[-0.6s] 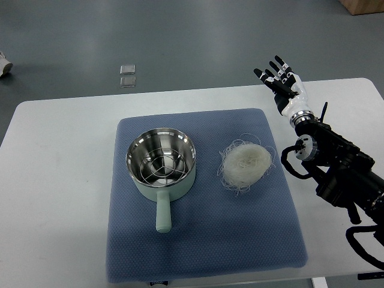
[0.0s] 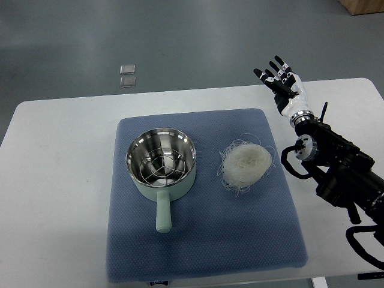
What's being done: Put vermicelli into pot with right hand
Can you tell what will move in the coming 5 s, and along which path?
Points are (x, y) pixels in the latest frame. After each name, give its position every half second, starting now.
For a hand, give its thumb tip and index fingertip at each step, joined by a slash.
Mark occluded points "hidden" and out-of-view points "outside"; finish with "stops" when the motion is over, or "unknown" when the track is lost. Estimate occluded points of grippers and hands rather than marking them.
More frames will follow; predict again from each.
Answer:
right robot hand: (255, 71)/(276, 57) (256, 69)/(277, 54) (256, 66)/(277, 52) (244, 67)/(261, 41) (234, 94)/(230, 51) (259, 136)/(225, 100) (266, 169)/(227, 140) (263, 179)/(227, 150) (264, 178)/(232, 149) (260, 174)/(235, 150) (254, 166)/(235, 146)

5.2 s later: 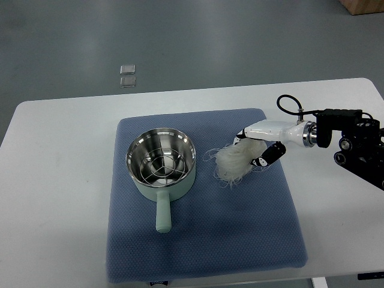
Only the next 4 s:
white vermicelli bundle: (238, 159) (236, 132) (204, 128) (164, 130) (151, 137) (156, 146) (161, 155) stops
right robot hand: (252, 163)/(235, 143) (249, 136)/(235, 114) (218, 132)/(203, 107) (180, 133)/(163, 106) (165, 128)/(146, 96) (165, 119)/(145, 80) (166, 110)/(143, 63) (210, 84)/(209, 49) (244, 65)/(260, 41)

